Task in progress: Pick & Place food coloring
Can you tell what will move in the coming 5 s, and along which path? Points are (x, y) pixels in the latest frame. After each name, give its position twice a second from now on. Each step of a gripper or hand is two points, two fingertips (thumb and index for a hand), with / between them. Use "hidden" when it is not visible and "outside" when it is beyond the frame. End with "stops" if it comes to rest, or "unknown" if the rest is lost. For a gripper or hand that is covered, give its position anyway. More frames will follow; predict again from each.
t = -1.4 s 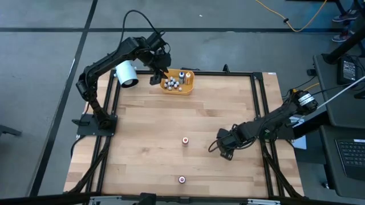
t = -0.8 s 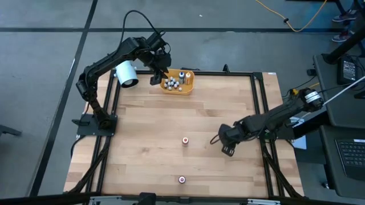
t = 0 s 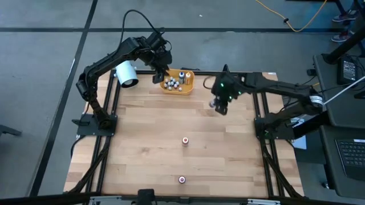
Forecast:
blue food coloring bottle: (213, 104) (204, 98) (194, 92) (185, 86) (183, 86) (181, 86) stops
hand on the right: outside outside outside (195, 201)/(201, 192) (193, 199)/(199, 190) (191, 198)/(198, 189) (190, 197)/(197, 188) (189, 197)/(196, 187) (189, 197)/(196, 186) (189, 196)/(195, 184) (190, 196)/(196, 182)
robot's left gripper: (169, 70)/(169, 75) (166, 67)/(167, 72) (165, 65)/(166, 70) (165, 63)/(167, 68) (166, 63)/(168, 68) stops
robot's right gripper: (214, 105)/(215, 101) (201, 91)/(201, 87) (189, 87)/(188, 82) (186, 88)/(186, 84) (186, 89)/(186, 85) (183, 88)/(183, 83) (182, 87)/(182, 83) (182, 87)/(182, 83) (182, 87)/(182, 83) (181, 88)/(181, 81) (180, 79)/(181, 71)

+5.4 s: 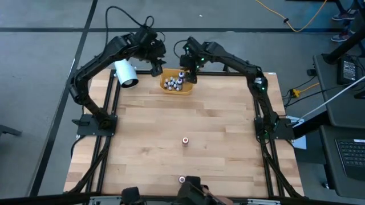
red food coloring bottle: (185, 142) (185, 142) (185, 142) (185, 142) (185, 142) hidden hidden hidden hidden (176, 97) (173, 83)
robot's left gripper: (164, 57)/(166, 63) (167, 72)/(167, 78) (172, 85)/(170, 91) (179, 107)/(178, 113) (185, 122)/(183, 132) (187, 132)/(184, 142) (188, 138)/(185, 147) (187, 139)/(184, 147) (186, 137)/(185, 141) (181, 102)/(181, 108) (175, 81)/(176, 86)
robot's right gripper: (184, 78)/(185, 71) (195, 76)/(196, 70) (213, 90)/(214, 83) (218, 99)/(218, 92) (219, 105)/(218, 98) (220, 107)/(218, 100) (220, 109)/(219, 102) (221, 110)/(219, 102) (221, 110)/(219, 102) (220, 110)/(219, 102) (218, 99)/(219, 92)

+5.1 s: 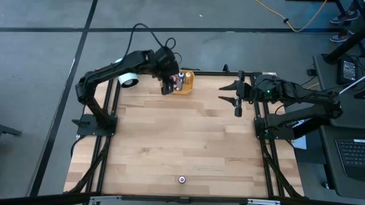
red food coloring bottle: (173, 79) (181, 75) (185, 76) (186, 80) (186, 83) stops
hand on the left: outside (163, 203)/(160, 198) (169, 201)/(166, 193) (170, 200)/(167, 191) (170, 198)/(167, 189) (170, 197)/(167, 188) (169, 197)/(166, 187) (169, 196)/(165, 186) (166, 197)/(162, 188) (159, 202)/(157, 193) outside
robot's left gripper: (175, 79)/(176, 84) (183, 74)/(183, 79) (187, 74)/(186, 79) (187, 78)/(187, 83) (187, 81)/(186, 85) (187, 80)/(187, 85) (186, 81)/(185, 85) (185, 81)/(185, 86) (186, 71)/(186, 78) (180, 65)/(180, 72) (174, 65)/(174, 73)
robot's right gripper: (218, 97)/(219, 90) (219, 94)/(220, 87) (219, 93)/(221, 86) (220, 94)/(222, 88) (220, 94)/(222, 88) (220, 94)/(222, 88) (220, 94)/(221, 88) (220, 94)/(222, 88) (220, 95)/(222, 88) (220, 105)/(220, 98) (206, 135)/(203, 128)

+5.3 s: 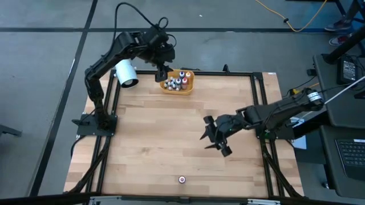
purple food coloring bottle: (182, 180) (182, 180) (182, 180) (182, 180) (181, 180) (181, 179) (181, 180) (182, 179) (183, 171) (186, 143) (188, 106)
robot's left gripper: (172, 63)/(173, 71) (174, 73)/(174, 82) (156, 70)/(158, 80) (146, 75)/(149, 85) (143, 82)/(144, 92) (139, 81)/(140, 92) (139, 79)/(140, 90) (139, 78)/(140, 89) (139, 78)/(140, 89) (138, 76)/(140, 86) (137, 69)/(140, 79)
robot's right gripper: (205, 148)/(201, 139) (207, 164)/(200, 153) (196, 176)/(188, 166) (187, 181)/(179, 171) (183, 183)/(177, 173) (182, 185)/(177, 175) (183, 185)/(178, 175) (182, 184)/(178, 176) (182, 182)/(179, 176) (187, 151)/(185, 145) (187, 107)/(187, 101)

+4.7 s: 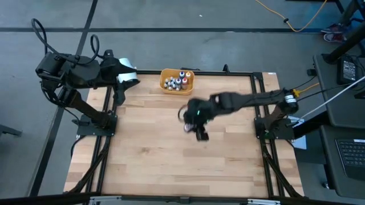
purple food coloring bottle: (188, 128) (187, 92) (184, 77) (184, 80) (184, 82) (184, 85) stops
robot's left gripper: (137, 72)/(140, 82) (135, 64)/(140, 74) (133, 61)/(137, 72) (126, 54)/(132, 64) (123, 50)/(129, 61) (122, 50)/(129, 60) (122, 49)/(128, 59) (122, 49)/(128, 59) (117, 60)/(120, 65) (159, 108)/(159, 108) (146, 100)/(146, 100)
robot's right gripper: (188, 134)/(186, 128) (187, 95)/(187, 90) (183, 82)/(184, 77) (182, 84)/(183, 80) (181, 88)/(182, 83) (183, 88)/(184, 84) (182, 89)/(183, 84) (184, 87)/(186, 81) (202, 89)/(203, 81) (220, 97)/(220, 97) (230, 108)/(230, 108)

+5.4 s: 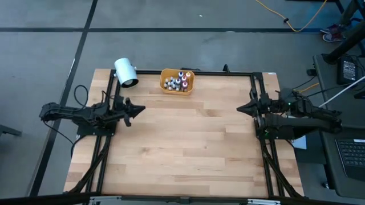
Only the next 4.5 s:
robot's left gripper: (146, 107)/(146, 107) (146, 115)/(146, 115) stops
robot's right gripper: (236, 110)/(236, 110) (237, 111)/(237, 111) (238, 111)/(238, 111) (240, 114)/(240, 114) (231, 123)/(231, 123) (228, 124)/(228, 122) stops

